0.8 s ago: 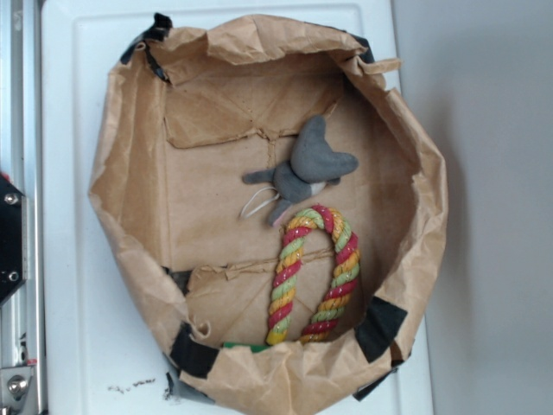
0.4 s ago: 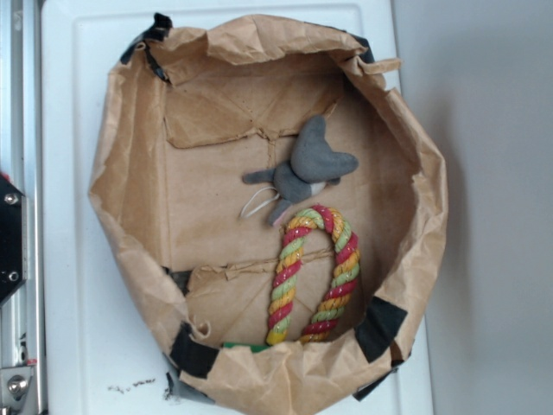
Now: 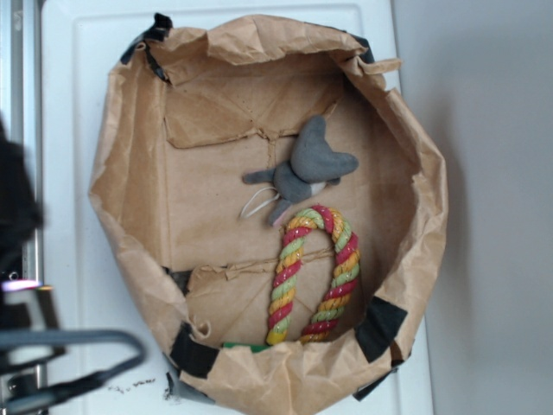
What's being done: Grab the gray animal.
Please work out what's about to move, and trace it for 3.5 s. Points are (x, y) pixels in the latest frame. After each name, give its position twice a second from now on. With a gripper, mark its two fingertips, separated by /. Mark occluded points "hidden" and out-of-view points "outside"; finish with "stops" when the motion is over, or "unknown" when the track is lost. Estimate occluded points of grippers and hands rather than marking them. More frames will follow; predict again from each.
gray plush mouse: (306, 167) (306, 167) (306, 167) (306, 167) (306, 167) (310, 168) (332, 176) hidden
multicolored twisted rope: (314, 273) (314, 273) (314, 273) (314, 273) (314, 273) (317, 272) (330, 265) (321, 271)
robot's right gripper: (16, 190)/(41, 327) (129, 192)/(171, 309) (173, 200)/(218, 304) (268, 188)/(319, 262) (262, 126)/(314, 199) (260, 152)/(302, 219) (320, 177)/(368, 231) (328, 195)/(365, 238)

